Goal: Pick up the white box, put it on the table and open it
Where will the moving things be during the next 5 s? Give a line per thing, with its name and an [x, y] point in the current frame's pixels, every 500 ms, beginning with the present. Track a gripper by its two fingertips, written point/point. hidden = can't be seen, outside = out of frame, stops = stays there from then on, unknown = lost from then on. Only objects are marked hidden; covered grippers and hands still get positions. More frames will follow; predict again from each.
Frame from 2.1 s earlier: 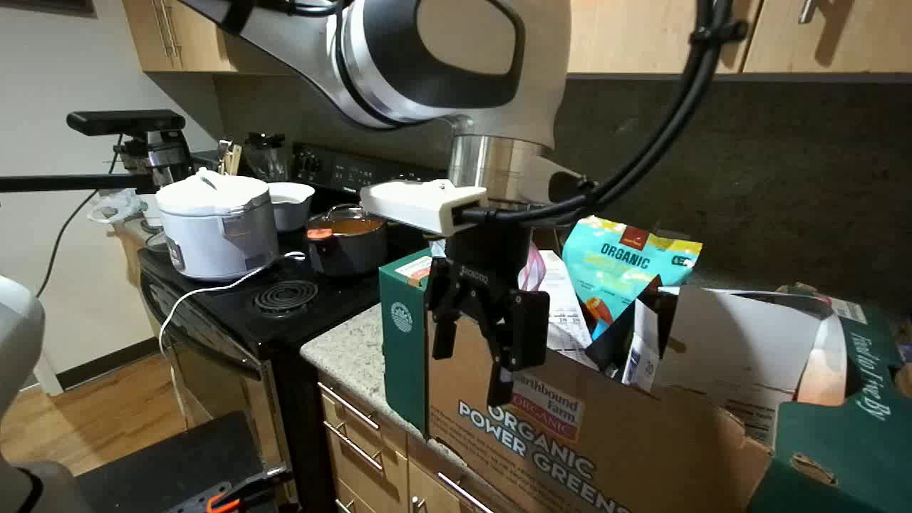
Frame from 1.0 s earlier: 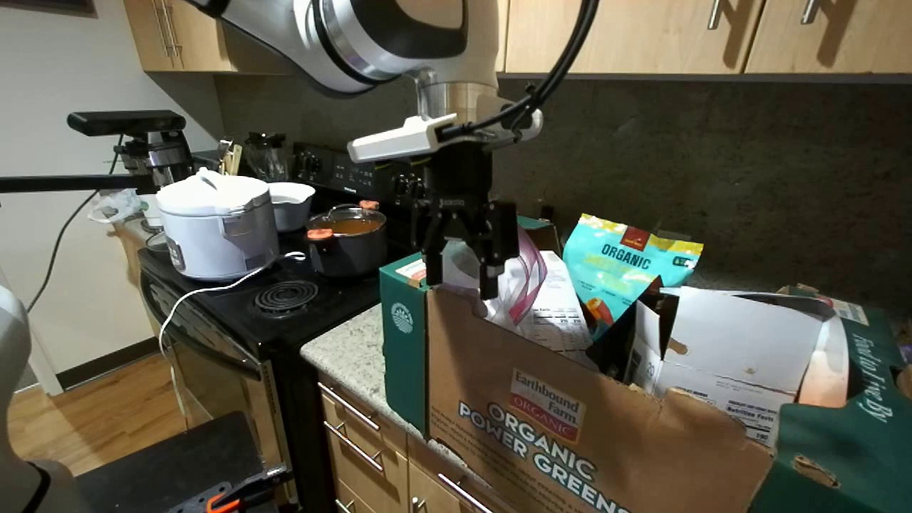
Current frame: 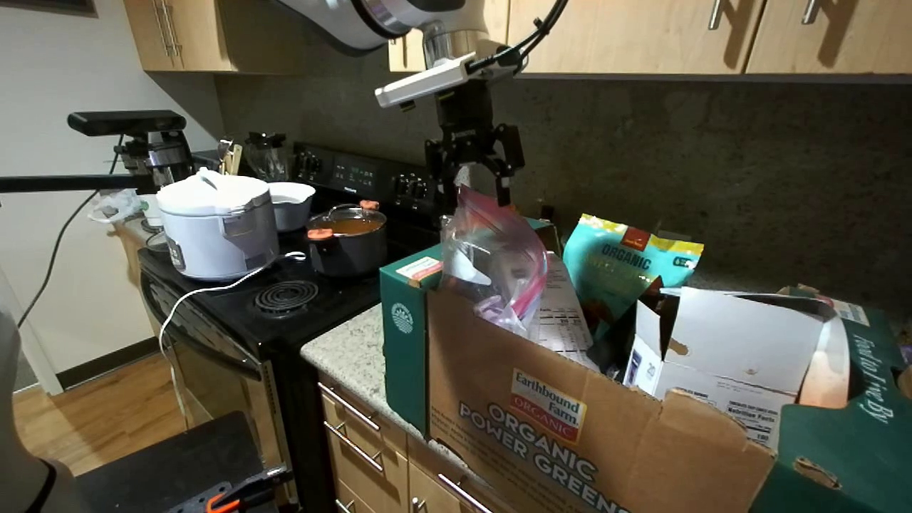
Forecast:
tall white carton: [556, 331] [556, 331] [556, 331] [556, 331] [556, 331] [556, 331] [560, 332] [564, 332] [565, 329] [567, 319] [572, 299]
gripper: [503, 205]/[454, 208] [511, 191]/[463, 197] [525, 209]/[479, 212] [539, 223]/[502, 221] [555, 228]/[526, 224] [550, 256]/[525, 251] [554, 272]/[529, 268] [560, 274]/[544, 272] [564, 274]/[557, 274] [569, 265]/[566, 265] [579, 242]/[576, 242]

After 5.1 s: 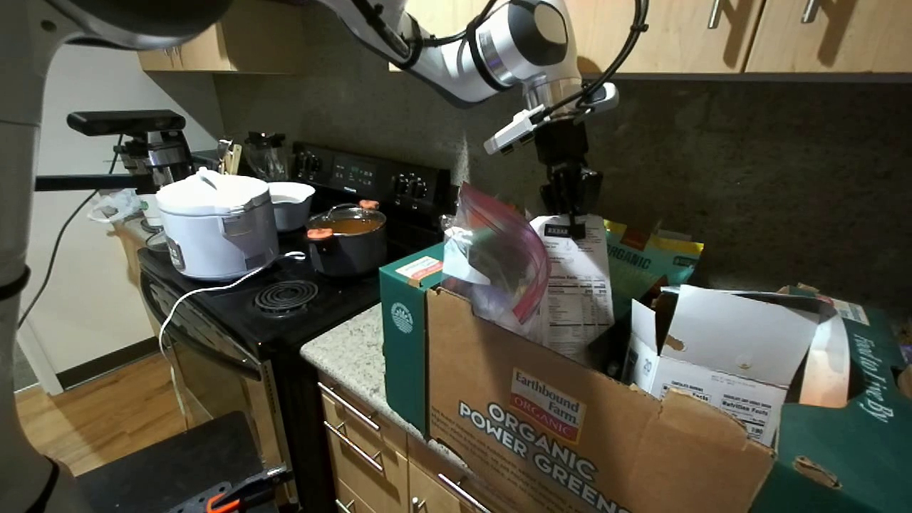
tall white carton: [573, 296] [568, 275] [547, 253] [534, 243] [527, 245] [521, 245] [501, 222] [481, 191] [460, 171] [434, 159] [410, 152]
gripper: [580, 239]/[576, 239] [576, 216]/[572, 216] [558, 188]/[553, 188] [538, 173]/[534, 174] [537, 182]/[533, 183] [531, 186]/[527, 186] [506, 161]/[502, 161] [487, 126]/[482, 127] [472, 104]/[467, 105] [445, 90]/[441, 92] [411, 91]/[407, 92]

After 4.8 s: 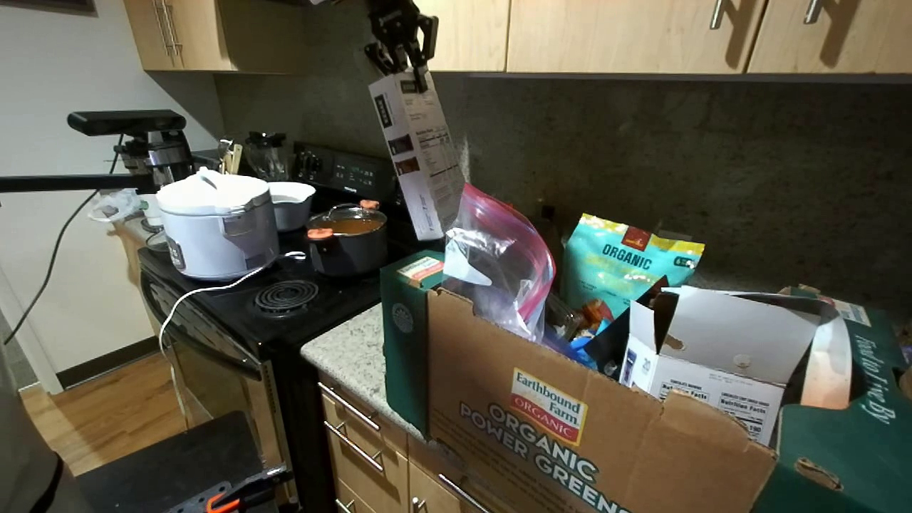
tall white carton: [419, 152] [398, 152] [389, 152] [381, 150] [369, 149] [356, 161] [353, 193] [359, 223] [362, 245] [365, 267] [363, 276]
gripper: [425, 91]/[420, 93] [398, 92]/[393, 93] [392, 93]/[387, 94] [395, 77]/[390, 79] [378, 70]/[373, 71] [362, 101]/[357, 102] [364, 137]/[359, 136] [372, 178]/[368, 177] [375, 205]/[371, 204] [378, 217]/[374, 216] [380, 225]/[376, 224]

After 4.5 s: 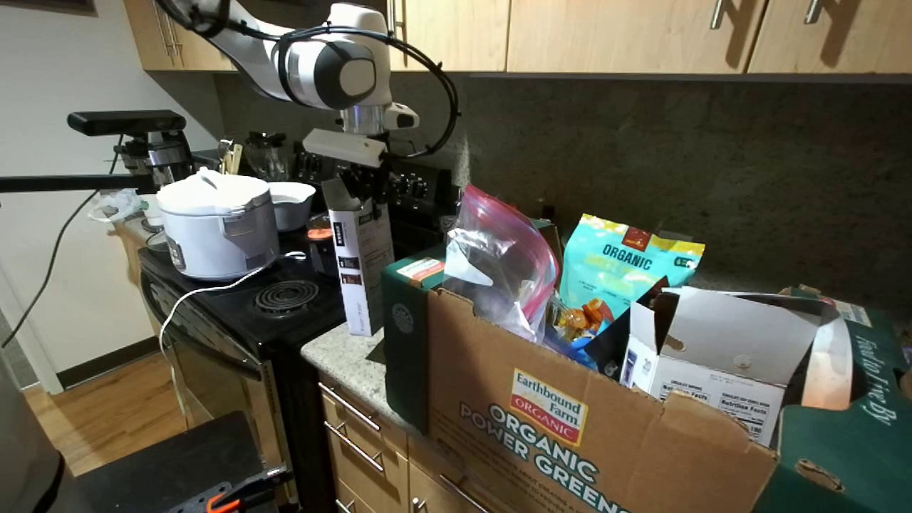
tall white carton: [365, 266] [363, 275] [362, 284] [362, 289] stops
gripper: [378, 216]/[374, 215] [380, 225]/[376, 224] [378, 233]/[374, 232] [377, 242]/[373, 241] [382, 241]/[367, 236] [397, 232]/[363, 222] [383, 217]/[347, 210] [369, 203]/[341, 198] [377, 201]/[359, 198] [361, 203]/[360, 203] [356, 211]/[355, 210]

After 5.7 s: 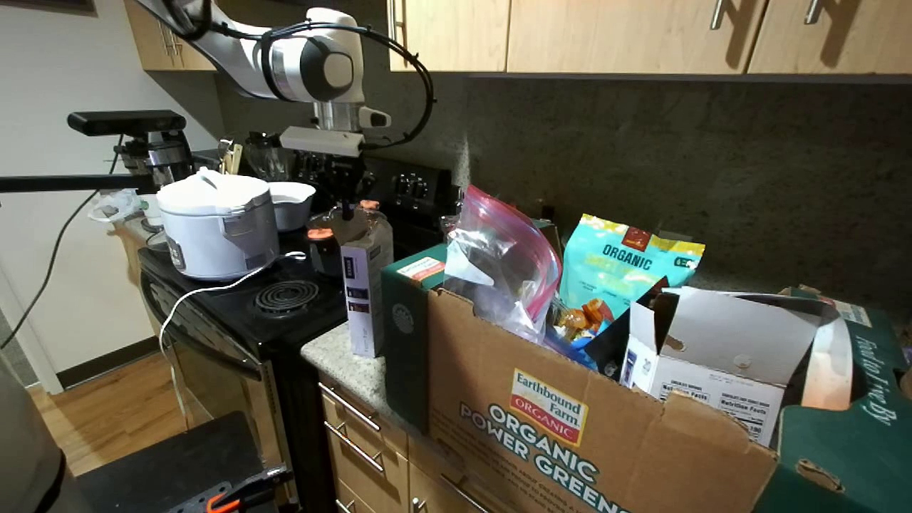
gripper: [350, 217]/[350, 217] [338, 214]/[338, 214] [341, 223]/[340, 223] [344, 234]/[344, 234] [345, 235]/[345, 235] [352, 245]/[351, 245] [346, 248]/[346, 248] [337, 228]/[336, 228] [345, 221]/[345, 221] [361, 224]/[359, 224] [379, 216]/[357, 220]

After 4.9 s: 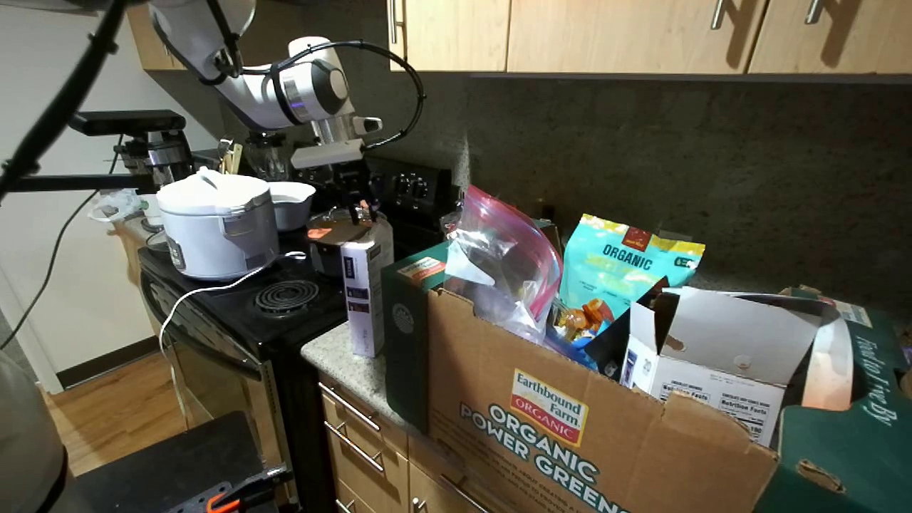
gripper: [375, 219]/[358, 221] [390, 211]/[360, 219] [393, 218]/[375, 225] [390, 216]/[372, 224] [391, 210]/[372, 219] [393, 208]/[374, 218] [392, 207]/[373, 217] [390, 209]/[371, 219] [384, 216]/[379, 219] [378, 218]/[370, 222] [383, 214]/[362, 224]

